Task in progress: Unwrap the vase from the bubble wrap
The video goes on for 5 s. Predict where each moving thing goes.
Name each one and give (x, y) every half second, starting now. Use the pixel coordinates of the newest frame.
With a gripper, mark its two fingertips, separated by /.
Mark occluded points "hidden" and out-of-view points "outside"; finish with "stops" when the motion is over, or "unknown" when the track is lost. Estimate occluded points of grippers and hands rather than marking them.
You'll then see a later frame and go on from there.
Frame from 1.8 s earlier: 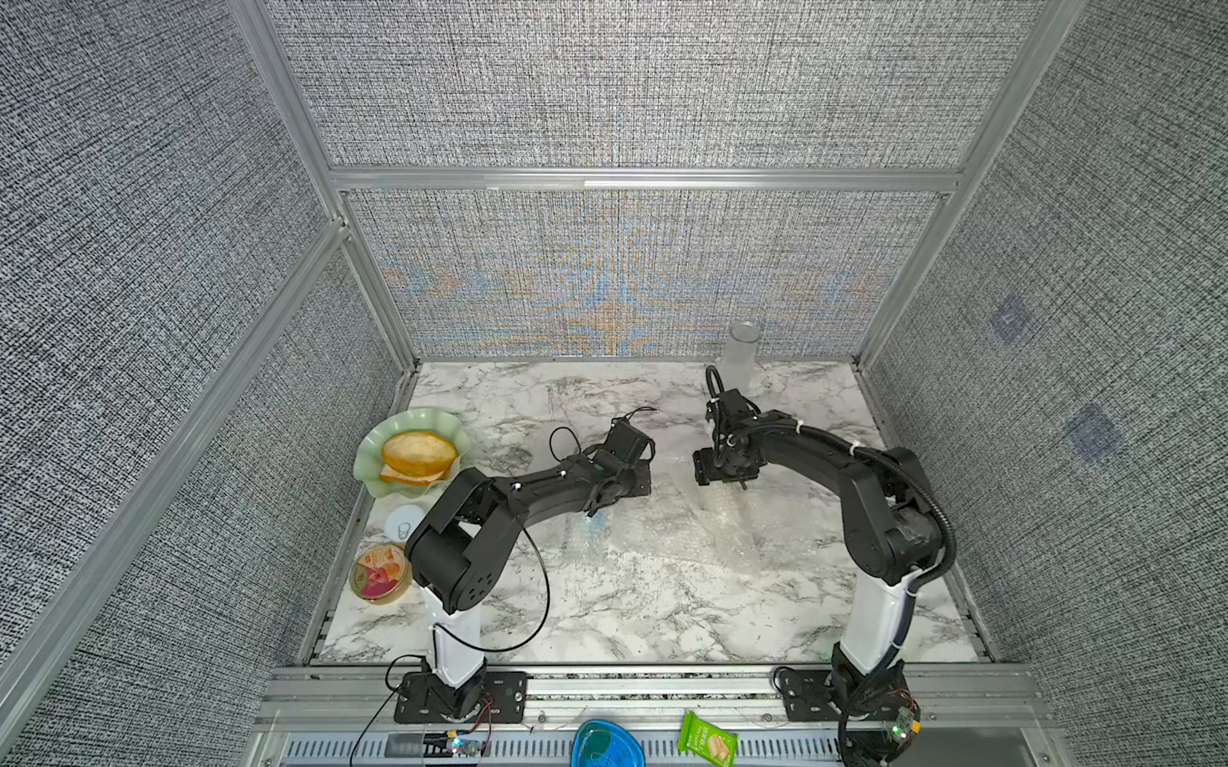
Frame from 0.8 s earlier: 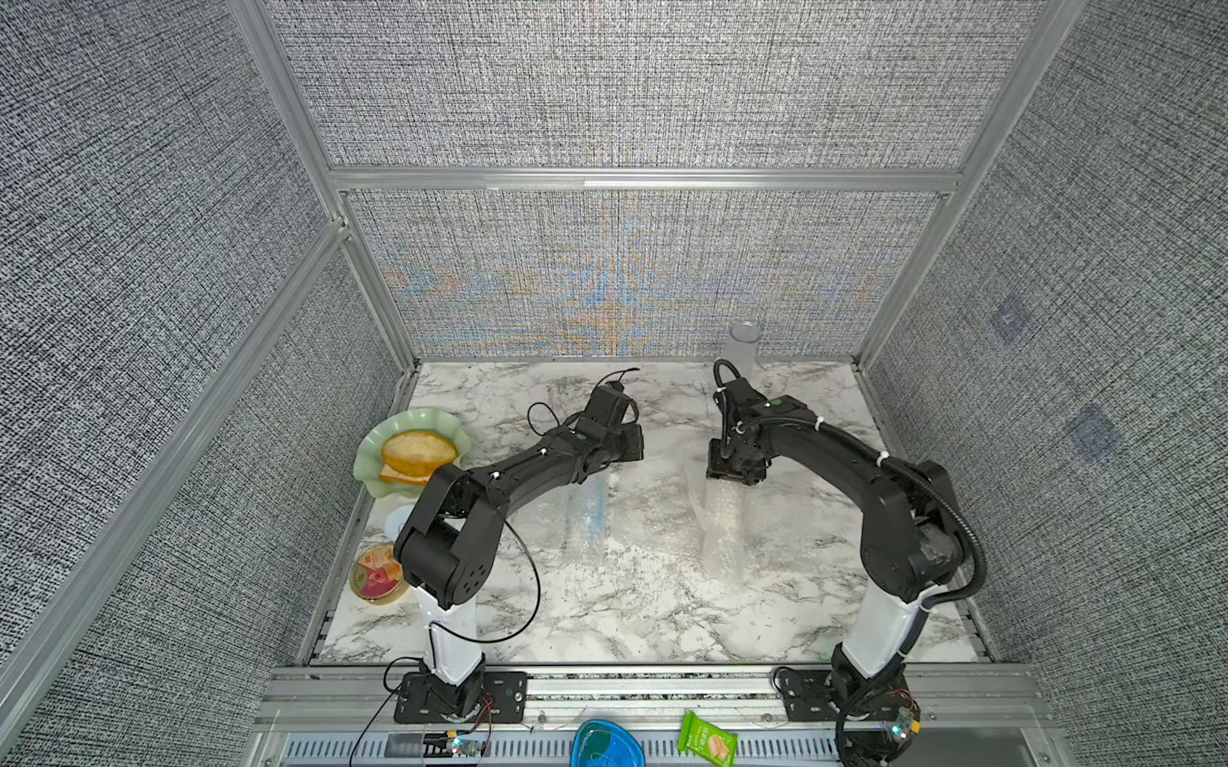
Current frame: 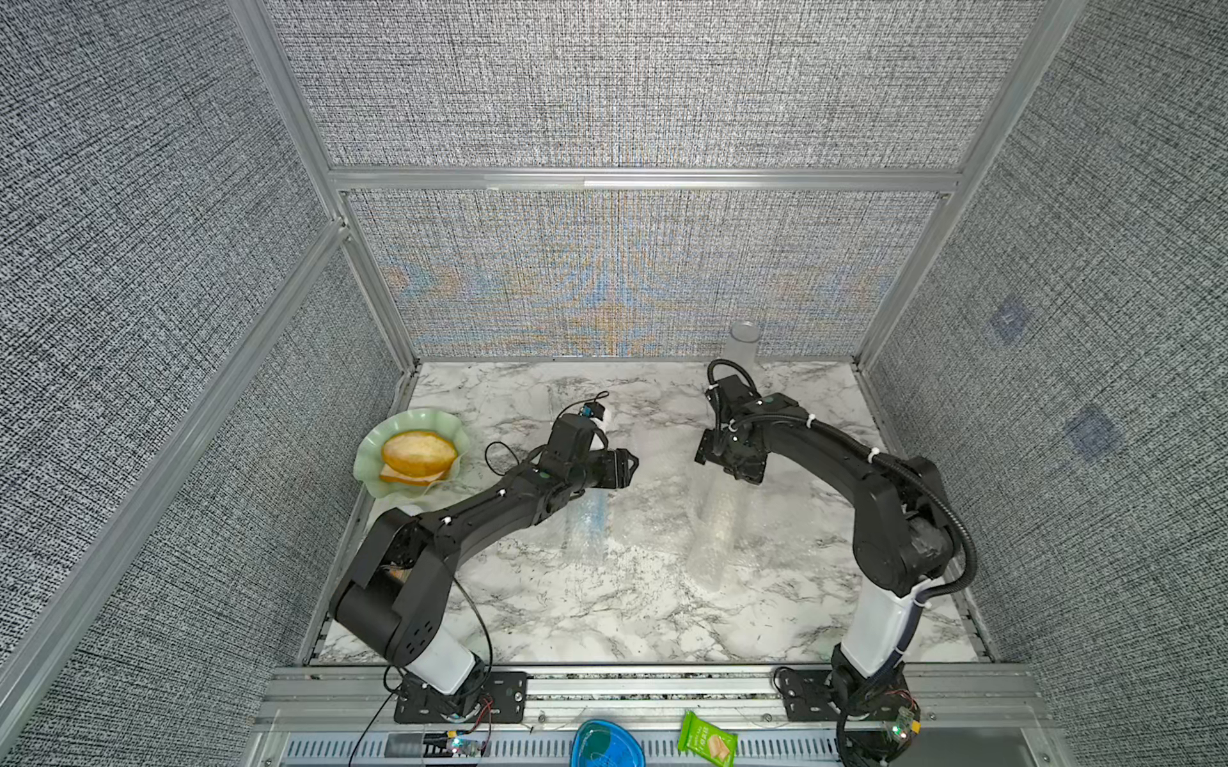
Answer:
left gripper: (629, 483)/(635, 458) (661, 516)/(678, 488) (697, 542)/(715, 516) (706, 545)/(718, 524) (692, 540)/(698, 521) (680, 536)/(684, 517) (678, 530)/(681, 511) (667, 531)/(673, 508) (669, 539)/(675, 518) stops
right gripper: (698, 460)/(716, 470) (733, 457)/(744, 460) (760, 487)/(772, 472) (745, 492)/(757, 476) (733, 489)/(743, 475) (724, 481)/(734, 472) (712, 471)/(723, 473) (695, 475)/(706, 479) (686, 476)/(698, 481) (682, 479)/(694, 484) (679, 484)/(692, 486)

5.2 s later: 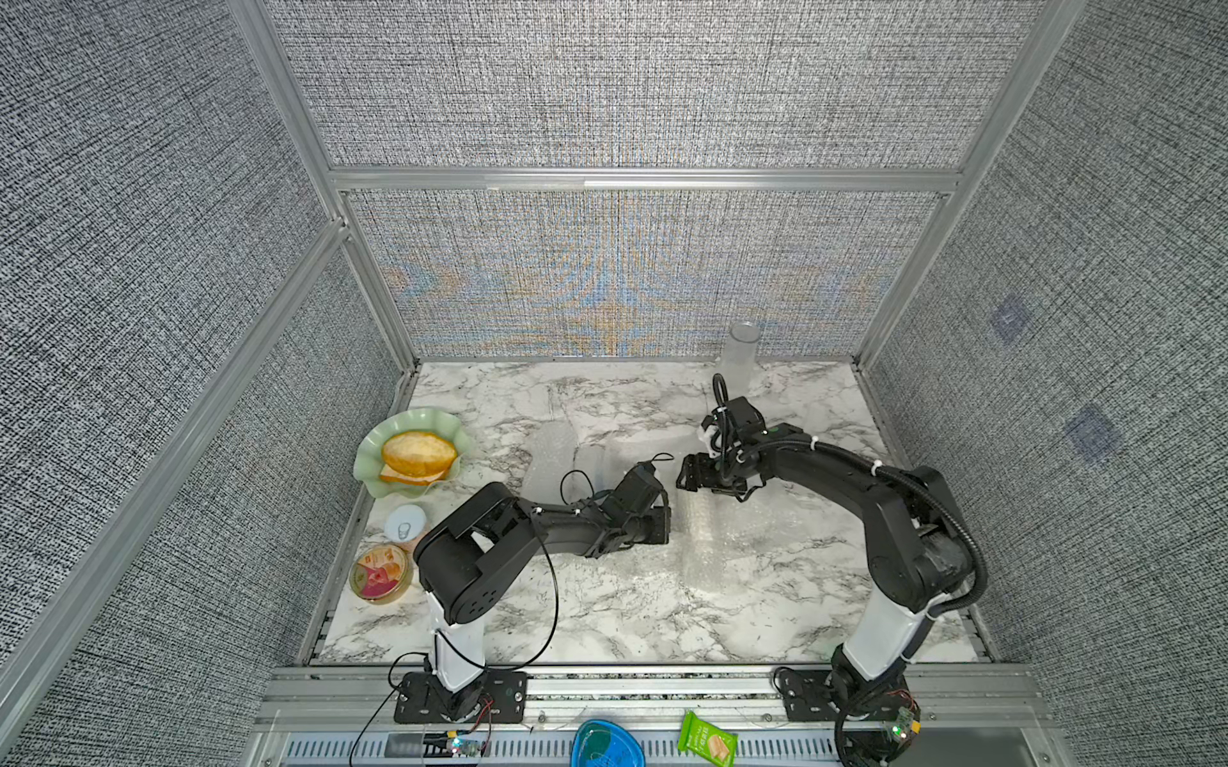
left gripper: (666, 543)/(670, 523) (665, 535)/(669, 515) (660, 527)/(668, 502) (667, 530)/(676, 505) (667, 530)/(677, 506) (663, 528)/(674, 505) (659, 527)/(671, 504) (657, 528)/(669, 505) (660, 535)/(675, 510) (676, 538)/(684, 515) (697, 535)/(681, 518)

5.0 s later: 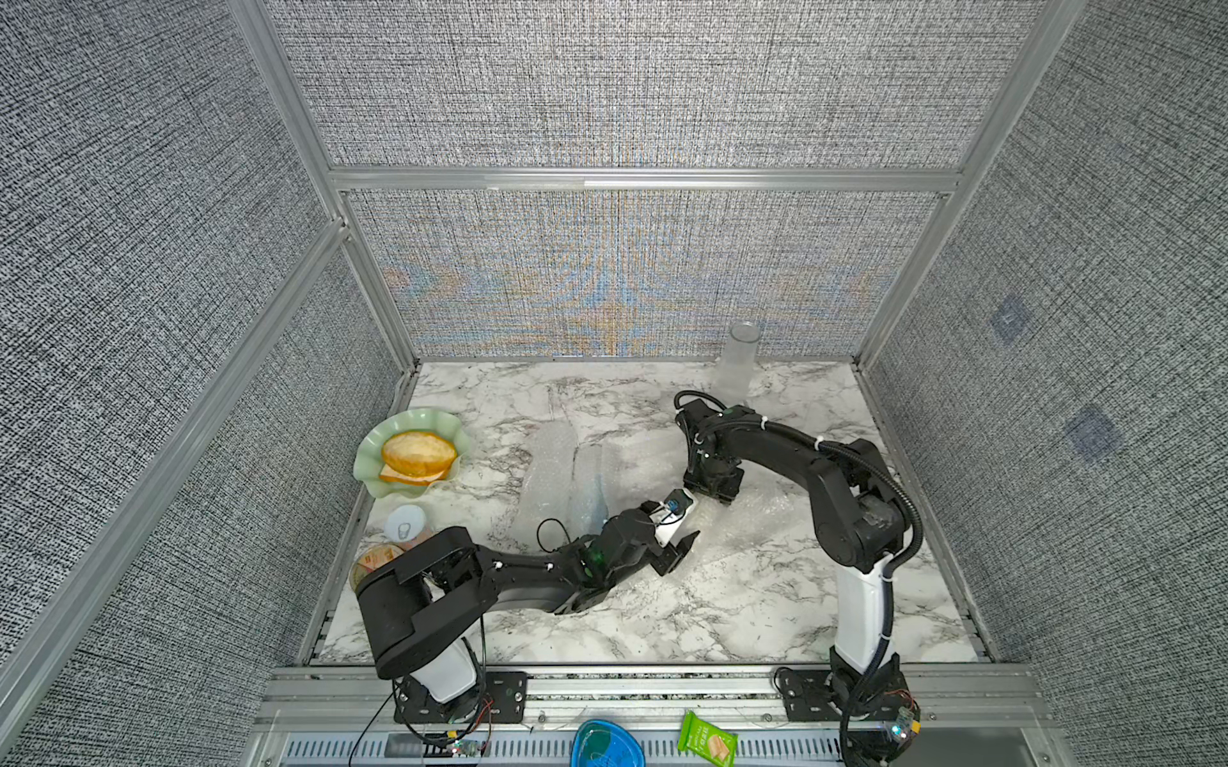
left gripper: (697, 535)/(681, 518) (718, 539)/(700, 518) (719, 524)/(702, 527) (714, 532)/(695, 534) (706, 520)/(683, 520) (685, 525)/(666, 521) (664, 532)/(651, 524) (645, 537)/(635, 525) (640, 543)/(630, 532) stops
right gripper: (689, 489)/(706, 497) (689, 489)/(706, 497) (689, 489)/(706, 497) (691, 489)/(708, 497) (693, 489)/(710, 497) (693, 481)/(708, 487) (693, 472)/(706, 477) (689, 462)/(700, 466) (680, 461)/(692, 465) (672, 460)/(683, 464) (687, 468)/(707, 471)

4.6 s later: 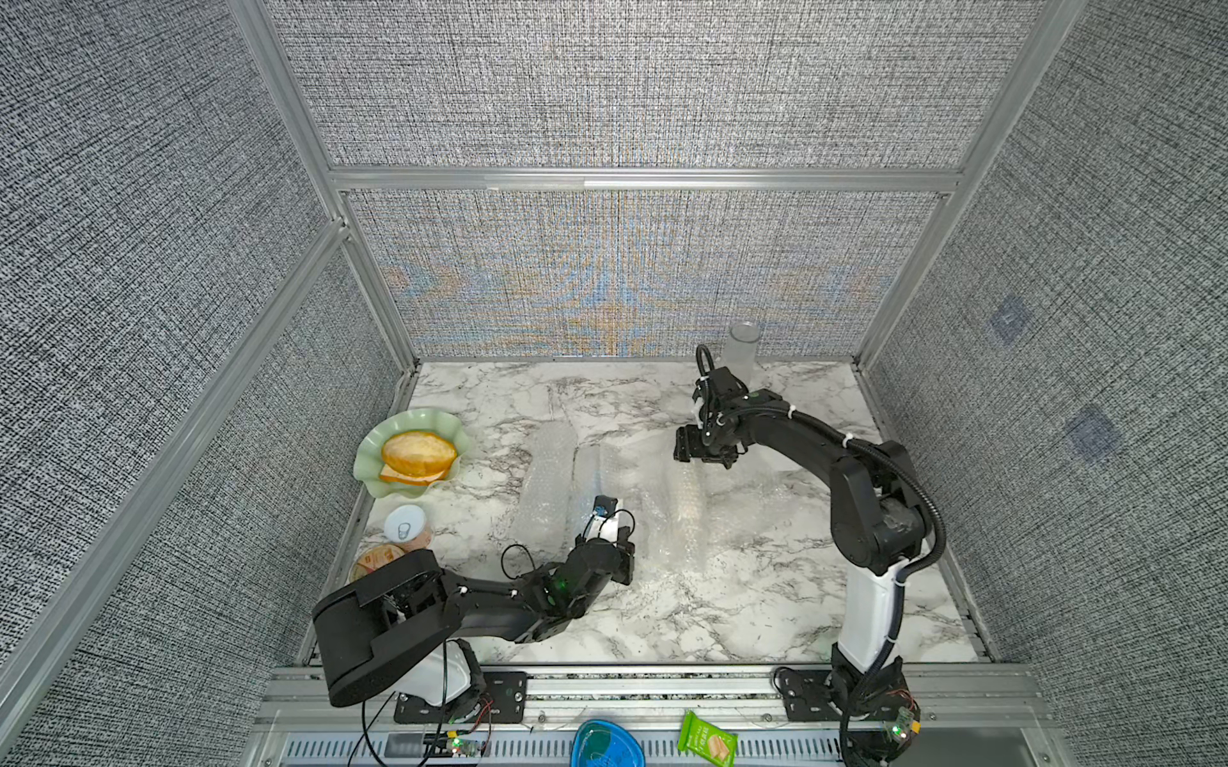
white ribbed vase: (691, 495) (701, 495) (711, 495) (723, 493) (726, 493) (731, 495) (729, 495) (729, 495) (729, 495) (728, 492) (716, 497)
left gripper: (633, 548)/(624, 539) (631, 547)/(622, 537) (630, 545)/(620, 535) (626, 543)/(618, 533) (628, 540)/(619, 531) (627, 539)/(620, 529) (627, 537)/(618, 525) (639, 504)/(614, 506) (634, 495)/(607, 501) (629, 491)/(605, 497) (630, 496)/(619, 486)
right gripper: (675, 458)/(687, 460) (692, 471)/(715, 475) (708, 483)/(743, 491) (746, 477)/(783, 491) (731, 495)/(770, 508) (746, 508)/(789, 525) (729, 495)/(764, 504) (723, 510)/(756, 514) (711, 501)/(749, 507) (711, 494)/(750, 499) (701, 501)/(740, 499)

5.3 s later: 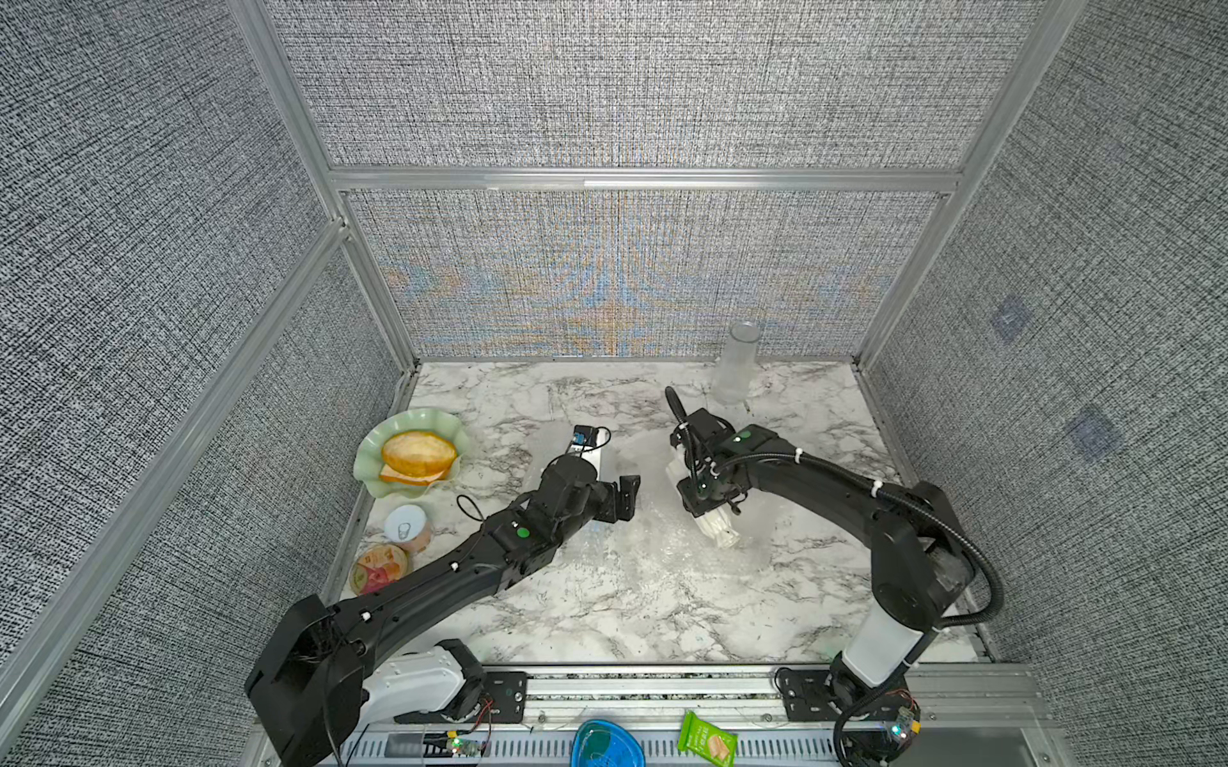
left gripper: (633, 504)/(635, 476) (624, 497)/(632, 466) (645, 491)/(656, 461) (689, 520)/(702, 499) (683, 540)/(702, 511) (678, 543)/(701, 514) (682, 533)/(703, 506) (686, 528)/(707, 500) (698, 523)/(717, 493) (714, 525)/(722, 495) (730, 527)/(728, 496)
right gripper: (689, 512)/(729, 504) (682, 511)/(714, 494) (723, 489)/(725, 459) (755, 511)/(765, 483) (770, 505)/(788, 485) (772, 503)/(792, 484) (773, 502)/(794, 482) (778, 495)/(799, 475) (780, 493)/(796, 471) (782, 496)/(786, 471) (784, 500)/(777, 470)

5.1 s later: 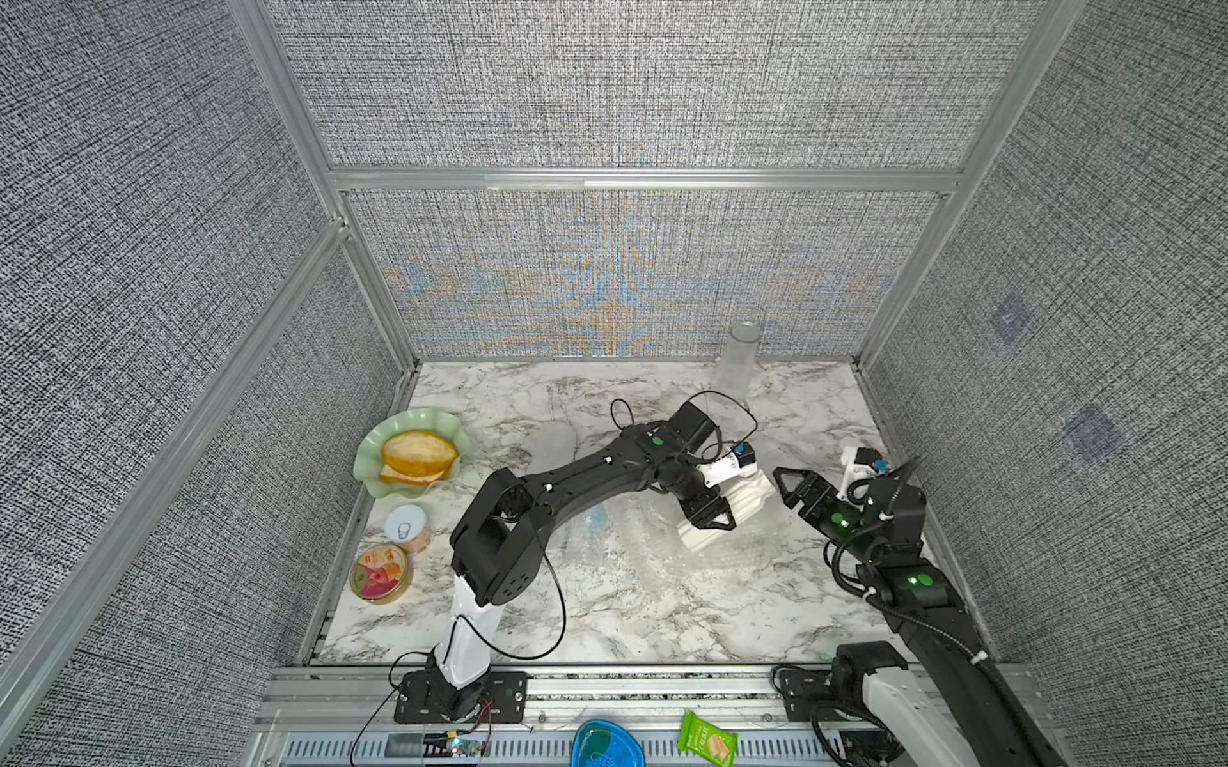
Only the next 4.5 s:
white ribbed vase: (725, 510) (728, 502) (724, 495) (718, 470) (705, 420) (681, 383) (668, 364) stops
left gripper: (733, 527)/(729, 497) (737, 517)/(726, 489) (734, 510)/(721, 482) (705, 484)/(688, 456) (646, 444)/(620, 416) (586, 460)/(586, 426) (558, 472)/(556, 435) (557, 470)/(555, 436) (558, 468)/(556, 433) (563, 479)/(561, 447)
right gripper: (785, 500)/(775, 470) (781, 495)/(763, 452) (763, 487)/(739, 443) (752, 458)/(727, 416) (725, 411)/(709, 372) (676, 373)/(676, 345) (660, 360)/(662, 334) (658, 357)/(658, 330) (654, 347)/(652, 320) (653, 368)/(647, 338)

